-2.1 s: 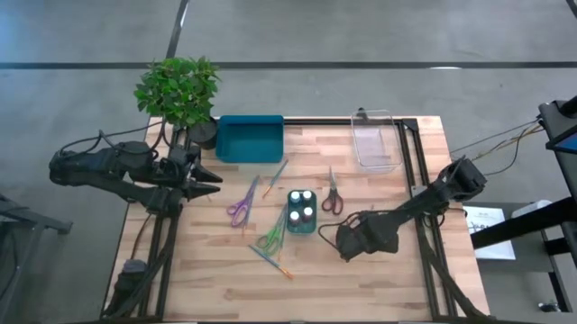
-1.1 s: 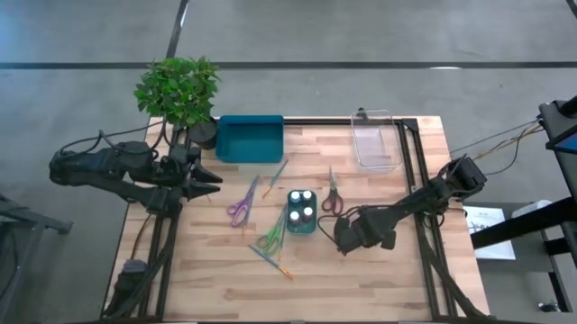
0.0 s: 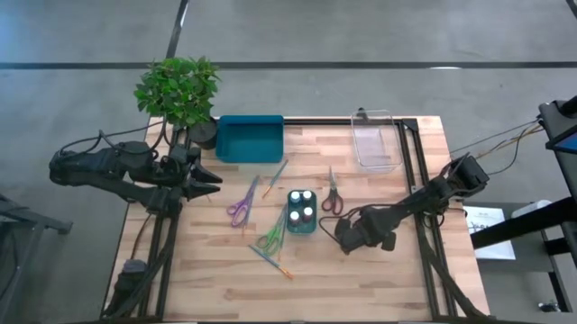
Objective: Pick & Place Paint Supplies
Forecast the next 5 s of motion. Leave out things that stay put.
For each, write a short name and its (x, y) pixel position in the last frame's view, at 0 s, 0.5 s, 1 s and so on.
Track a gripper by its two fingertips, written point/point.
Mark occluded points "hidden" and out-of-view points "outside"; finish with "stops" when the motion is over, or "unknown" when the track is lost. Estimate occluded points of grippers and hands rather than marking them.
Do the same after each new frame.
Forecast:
thin blue paintbrush: hidden hidden hidden (349, 213) (327, 198) (308, 185) (299, 179) (288, 179) (286, 179) (285, 178) (274, 178)
robot's left gripper: (223, 182)/(221, 190) (223, 182)/(221, 190) (223, 182)/(221, 190) (223, 182)/(221, 190) (239, 188)/(237, 196) (267, 185)/(266, 190) (284, 172)/(283, 174) (287, 172)/(286, 174) (287, 172)/(286, 174) (286, 174)/(286, 174) (276, 172)/(276, 172)
robot's right gripper: (358, 238)/(362, 240) (359, 240)/(364, 241) (362, 238)/(362, 238) (347, 227)/(347, 227) (322, 224)/(322, 224) (309, 206)/(309, 206) (300, 198)/(300, 198) (289, 200)/(289, 200) (289, 200)/(289, 200) (288, 199)/(288, 199) (292, 206)/(292, 206)

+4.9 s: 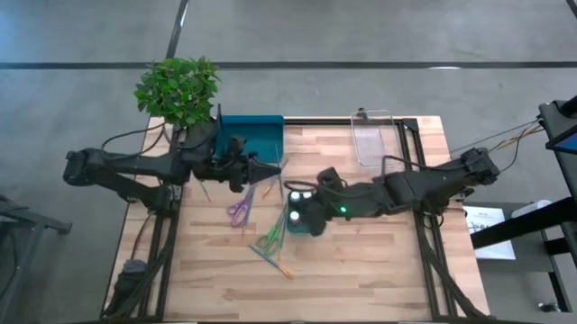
thin blue paintbrush: (279, 175) (250, 191) (257, 188) hidden hidden hidden hidden (256, 147) stops
robot's left gripper: (280, 172)/(280, 172) (251, 179)/(251, 179) (266, 178)/(266, 178) (265, 141)/(265, 141) (265, 143)/(265, 143) (260, 141)/(260, 141) (253, 138)/(257, 145) (239, 120)/(248, 129) (223, 133)/(233, 142) (220, 185)/(225, 193) (208, 195)/(207, 206)
robot's right gripper: (290, 205)/(290, 205) (306, 196)/(306, 196) (321, 188)/(321, 188) (323, 185)/(323, 185) (324, 183)/(324, 183) stops

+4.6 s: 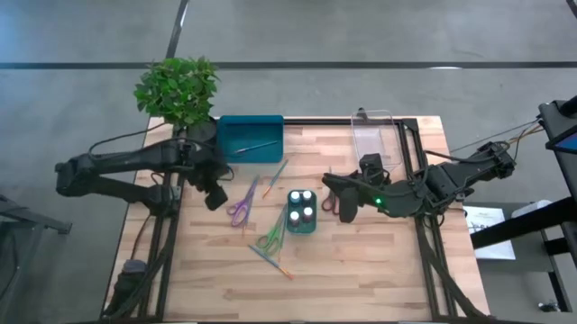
robot's left gripper: (219, 190)/(224, 199) (209, 197)/(206, 205) (210, 198)/(205, 204) (215, 201)/(207, 207) (211, 198)/(206, 202) (210, 195)/(207, 198) (211, 195)/(207, 198) (211, 198)/(208, 201) (211, 199)/(208, 201) (210, 200)/(209, 200) (216, 199)/(215, 199)

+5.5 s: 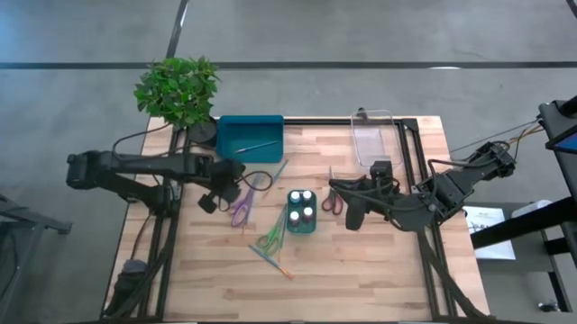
robot's left gripper: (234, 191)/(234, 191) (252, 182)/(252, 182) (270, 163)/(270, 163) (265, 141)/(265, 141) (263, 140)/(263, 140) (260, 131)/(261, 139) (249, 149)/(252, 159) (256, 185)/(259, 190) (262, 190)/(265, 194) (263, 187)/(268, 191) (268, 180)/(272, 184)

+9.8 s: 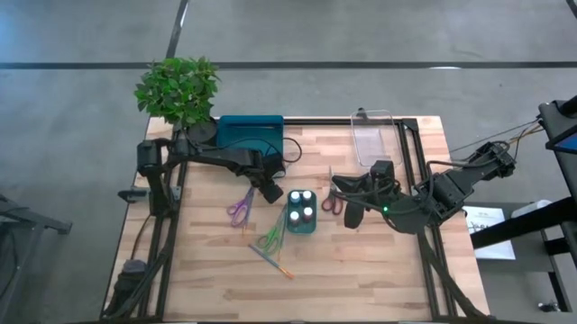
blue paintbrush with orange tip: (276, 178) (278, 183) (278, 184) (276, 185) (274, 186) (272, 187) (271, 187) (272, 188) (277, 190) (267, 172) (258, 147)
thin blue paintbrush: (248, 212) (248, 212) (248, 212) (248, 212) (248, 212) (247, 212) (246, 211) (244, 210) (246, 211) (257, 218) (261, 221)
robot's left gripper: (265, 185)/(268, 188) (267, 190)/(267, 190) (266, 190)/(266, 190) (260, 188)/(262, 190) (254, 193)/(257, 197) (249, 197)/(252, 202) (253, 197)/(256, 201) (256, 198)/(256, 199) (256, 197)/(256, 197) (255, 184)/(255, 184) (239, 154)/(239, 154)

